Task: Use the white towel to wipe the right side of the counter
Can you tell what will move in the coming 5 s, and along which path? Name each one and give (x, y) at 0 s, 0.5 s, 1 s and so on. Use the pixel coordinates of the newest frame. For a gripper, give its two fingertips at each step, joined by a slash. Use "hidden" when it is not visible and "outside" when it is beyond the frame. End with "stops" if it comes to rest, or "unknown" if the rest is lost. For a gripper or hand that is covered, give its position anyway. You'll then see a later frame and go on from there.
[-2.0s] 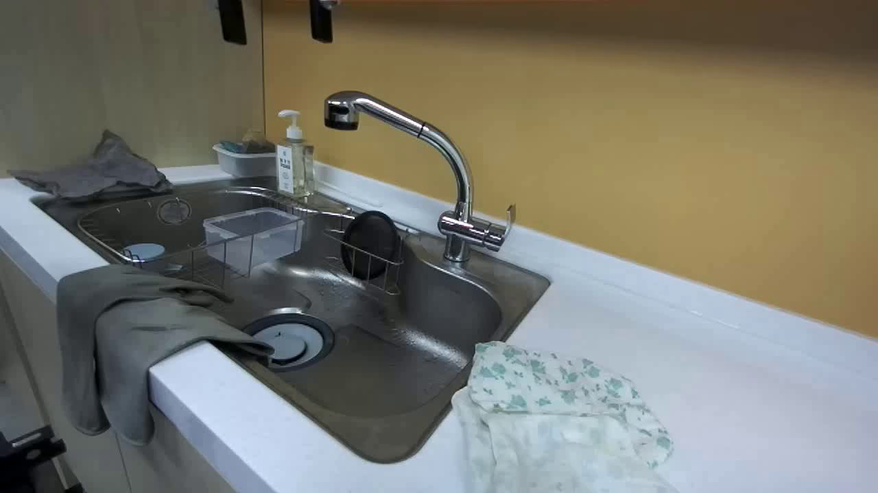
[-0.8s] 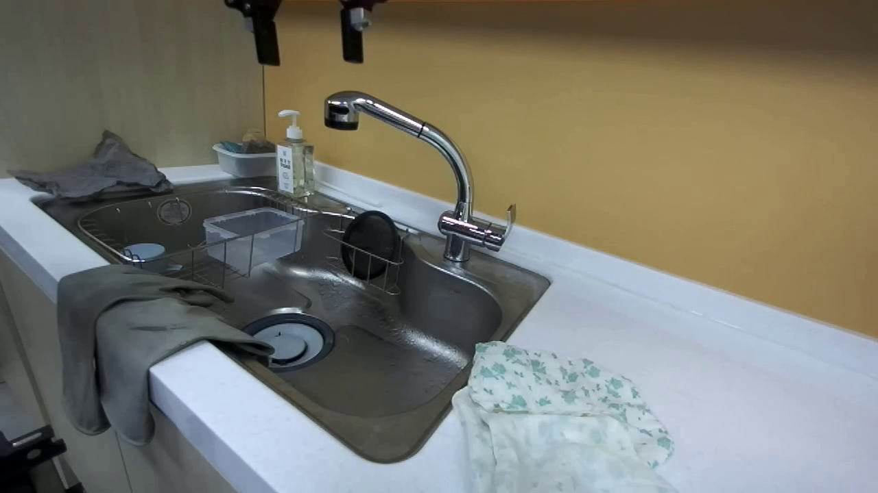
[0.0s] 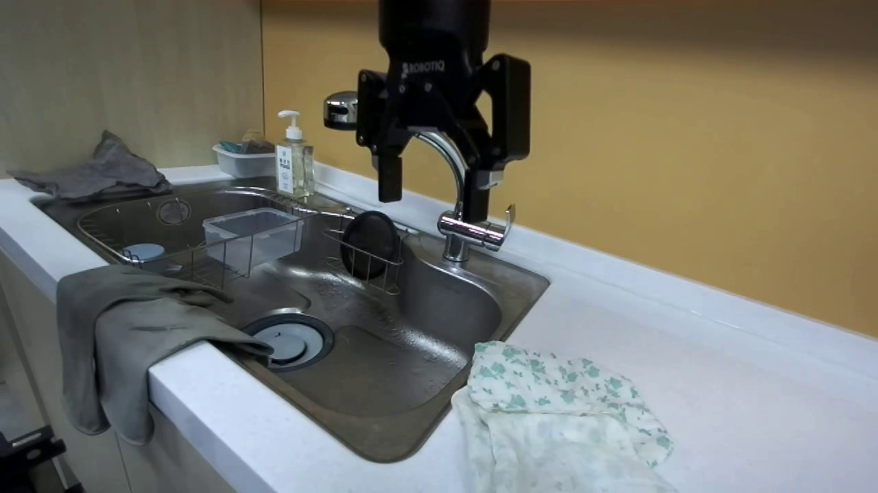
white towel with green leaf print: (562, 427) (562, 427) (562, 427) (562, 427) (562, 427) (562, 427) (572, 435) (584, 440) (565, 419) (557, 403) (588, 451)
gripper: (472, 219)/(394, 200) (471, 242)/(401, 217) (478, 326)/(430, 284) (491, 364)/(461, 311) (509, 393)/(486, 337) (514, 409)/(505, 379) (541, 430)/(541, 429) (574, 476)/(574, 475) (525, 391)/(525, 390) (523, 356)/(523, 356) (592, 439)/(591, 438)

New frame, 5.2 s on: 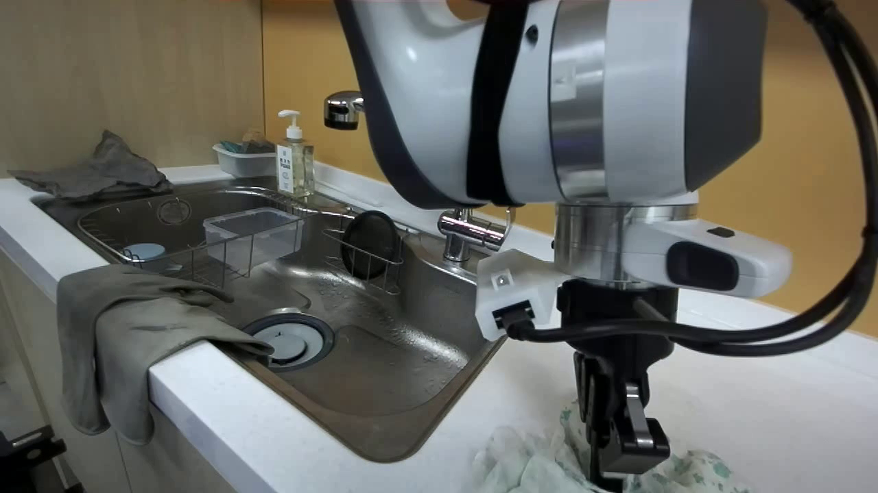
white towel with green leaf print: (604, 479) (565, 476) (528, 467) (525, 431) (534, 383) (543, 354) (544, 364) (539, 372) (534, 369) (538, 361) (548, 352)
gripper: (606, 491)/(606, 491) outside (498, 410)/(498, 409) (530, 331)/(530, 331) (542, 272)/(541, 271) (577, 251)/(576, 251) (611, 324)/(611, 323) (533, 397)/(533, 397) (519, 380)/(519, 380) (526, 372)/(526, 371) (553, 373)/(553, 372)

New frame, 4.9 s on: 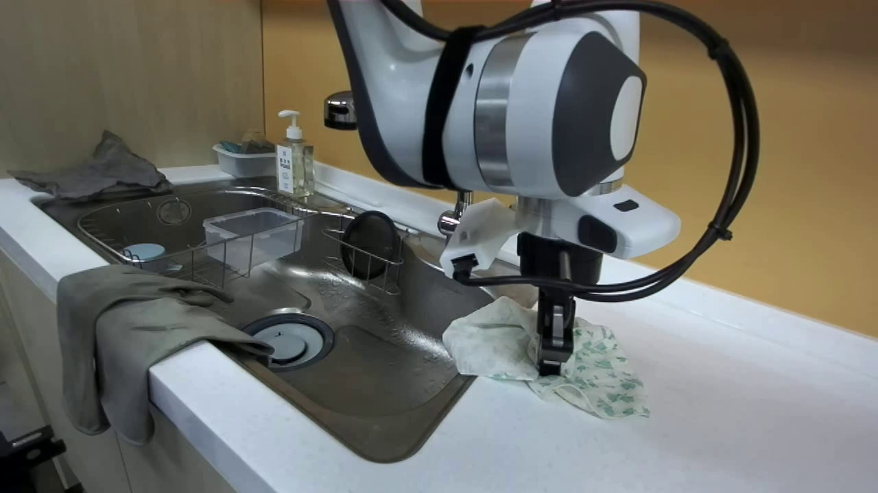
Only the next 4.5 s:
white towel with green leaf print: (546, 356) (554, 342) (556, 346) (551, 369) (526, 431) (520, 432) (535, 391) (545, 358) stops
gripper: (550, 375)/(550, 374) (560, 361)/(560, 360) (563, 355)/(563, 354) (563, 394)/(563, 394) outside outside/(528, 492) (550, 406)/(550, 405) (562, 372)/(563, 362) (590, 314)/(586, 283) (545, 226)/(527, 198)

